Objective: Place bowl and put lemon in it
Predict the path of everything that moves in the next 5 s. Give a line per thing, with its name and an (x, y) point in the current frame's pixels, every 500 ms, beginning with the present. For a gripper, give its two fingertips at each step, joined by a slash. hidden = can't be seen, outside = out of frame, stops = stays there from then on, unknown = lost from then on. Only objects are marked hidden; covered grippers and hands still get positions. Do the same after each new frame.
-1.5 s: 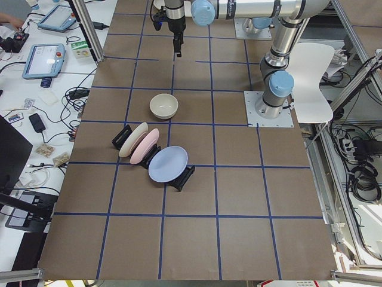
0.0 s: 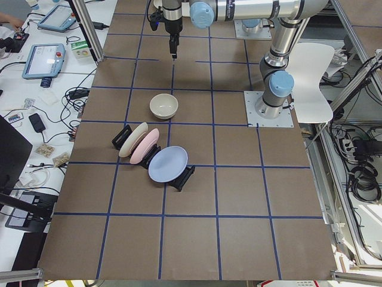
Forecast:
cream bowl: (164, 106) (164, 106) (164, 106) (164, 106) (164, 106) (164, 104) (164, 88) (164, 71) (164, 56) (171, 54) (171, 55)
left gripper: (174, 59)/(173, 53) (169, 83)/(167, 78) (165, 105)/(164, 99) (164, 120)/(164, 113) (165, 123)/(164, 116) (165, 122)/(164, 117) (165, 102)/(165, 98) (166, 83)/(165, 79) (167, 64)/(166, 61) (173, 63)/(172, 60) (169, 65)/(167, 61)

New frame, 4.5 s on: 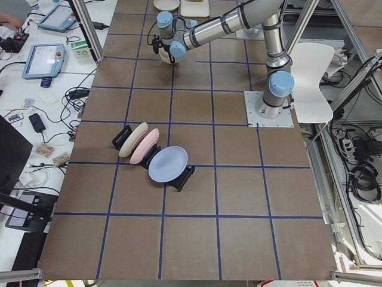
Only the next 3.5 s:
left gripper: (173, 63)/(172, 60) (169, 65)/(167, 61) (164, 66)/(163, 62) (160, 67)/(158, 62) (162, 64)/(160, 59) (164, 61)/(163, 56) (168, 56)/(166, 51) (169, 53)/(168, 48)
right gripper: outside outside outside outside outside (173, 58)/(173, 52) (176, 40)/(175, 35) (177, 30)/(176, 26)

